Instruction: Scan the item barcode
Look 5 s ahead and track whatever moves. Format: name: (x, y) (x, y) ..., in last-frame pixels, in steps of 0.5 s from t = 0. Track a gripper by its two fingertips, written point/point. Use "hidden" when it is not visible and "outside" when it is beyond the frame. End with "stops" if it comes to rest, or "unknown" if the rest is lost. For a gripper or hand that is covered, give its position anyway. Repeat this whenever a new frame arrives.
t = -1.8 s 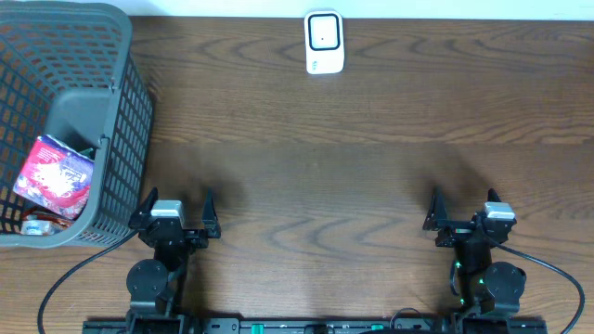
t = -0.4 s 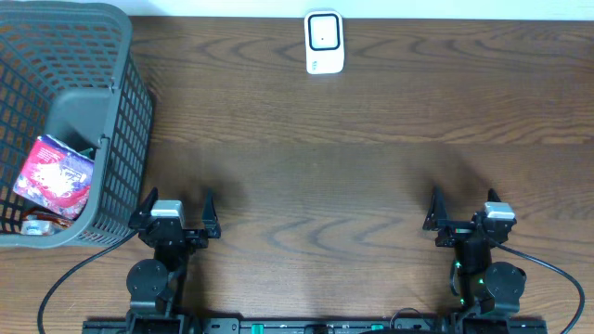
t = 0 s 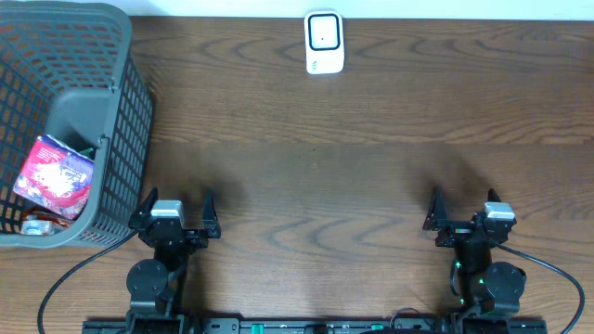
purple and pink packet: (56, 176) (56, 176) (56, 176) (56, 176) (56, 176) (56, 176) (56, 176) (64, 171) (117, 103) (202, 61) (318, 106)
robot's left gripper: (158, 187)/(209, 190) (183, 188)/(227, 194) (181, 173)/(219, 202) (49, 91)/(101, 58) outside/(7, 73) (24, 158)/(63, 123) (47, 167)/(80, 139) (64, 170)/(66, 169) outside (224, 54)/(226, 54) (353, 115)/(365, 115)

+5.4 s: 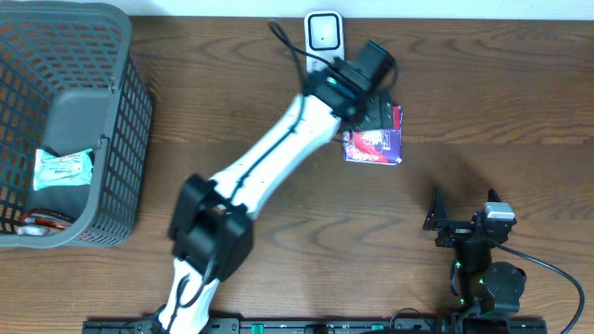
teal wipes packet: (63, 169) (63, 169) (63, 169) (63, 169) (63, 169) hidden (253, 74) (288, 102) (333, 139) stops
robot's left gripper: (339, 117)/(384, 114) (93, 74)/(143, 38) (24, 175)/(52, 128) (50, 167)/(73, 128) (73, 175)/(81, 164) (54, 138)/(56, 135) (180, 85)/(184, 83) (321, 120)/(324, 120) (333, 135)/(355, 136) (212, 50)/(252, 40) (14, 185)/(39, 149)

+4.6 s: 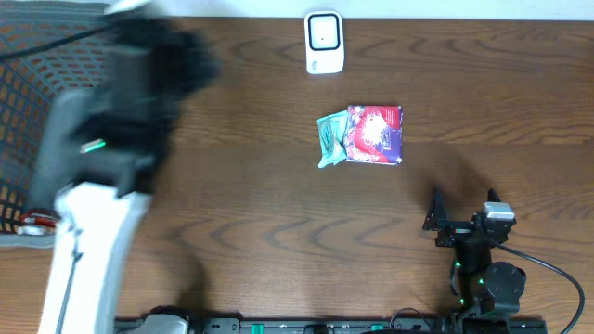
red snack bar: (48, 220) (48, 220) hidden hidden (51, 144) (194, 91) (267, 100) (291, 132) stops
robot's left gripper: (160, 53)/(201, 37) (17, 193)/(40, 158) (61, 229)/(80, 200) (83, 226)/(84, 224) (45, 149)/(46, 147) (211, 80)/(213, 80) (291, 107)/(293, 107) (286, 126)/(307, 127) (256, 93)/(281, 92) (79, 119)/(114, 98) (23, 163)/(61, 122)

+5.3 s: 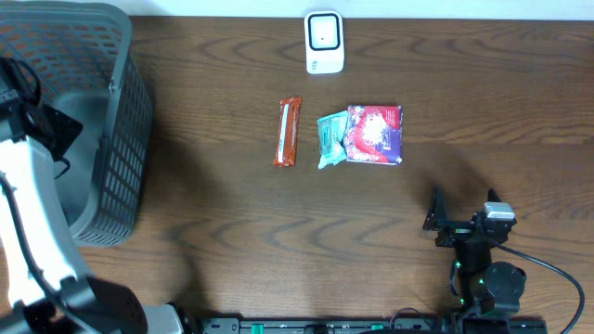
small orange and white pack: hidden hidden hidden hidden (84, 162) (234, 91) (299, 131) (305, 137) (308, 141) stops
robot's left gripper: (25, 174)/(60, 135) (16, 225)/(41, 185) (34, 236)/(58, 200) (52, 220)/(54, 217) (35, 129)/(36, 125) (241, 88)/(245, 88) (296, 125)/(306, 127) (284, 115)/(316, 119) (220, 125)/(271, 127) (210, 154)/(261, 156) (210, 154)/(261, 156)
robot's right gripper: (436, 188)/(486, 190) (436, 188)/(486, 190) (436, 188)/(486, 190) (436, 188)/(486, 190) (436, 188)/(486, 190) (436, 188)/(486, 190) (436, 188)/(486, 190) (436, 188)/(486, 190) (436, 188)/(486, 190) (429, 187)/(473, 185) (425, 208)/(449, 179)

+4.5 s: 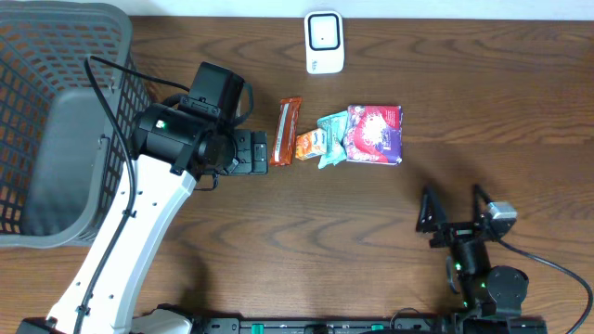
purple and pink packet: (372, 135) (372, 135) (372, 135) (372, 135) (372, 135) (372, 135) (372, 135) (372, 134) (371, 134) (417, 126) (409, 131)
robot's right gripper: (424, 188)/(466, 186) (426, 208)/(450, 179) (426, 164)/(470, 154) (406, 138)/(446, 140) (392, 138)/(426, 146) (377, 150)/(409, 160) (377, 150)/(411, 157) (381, 140)/(409, 145) (387, 145)/(387, 145) (439, 123)/(439, 123) (413, 134)/(414, 134)

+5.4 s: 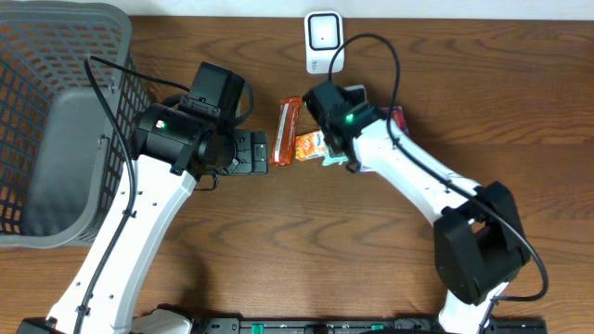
purple and pink packet: (380, 139) (380, 139) (380, 139) (380, 139) (380, 139) (381, 140) (426, 122) (408, 118) (376, 131) (369, 135) (369, 135)
small orange and white pack: (311, 145) (308, 150) (308, 150) (308, 150) (308, 150) (304, 151) stops
robot's right gripper: (350, 139)/(371, 136) (347, 101)/(395, 98) (385, 99)/(432, 101) (412, 92)/(459, 98) (392, 114)/(432, 119) (391, 134)/(391, 134) (443, 110)/(443, 110) (406, 118)/(411, 117) (333, 129)/(367, 120) (378, 98)/(418, 100) (380, 139)/(399, 146)

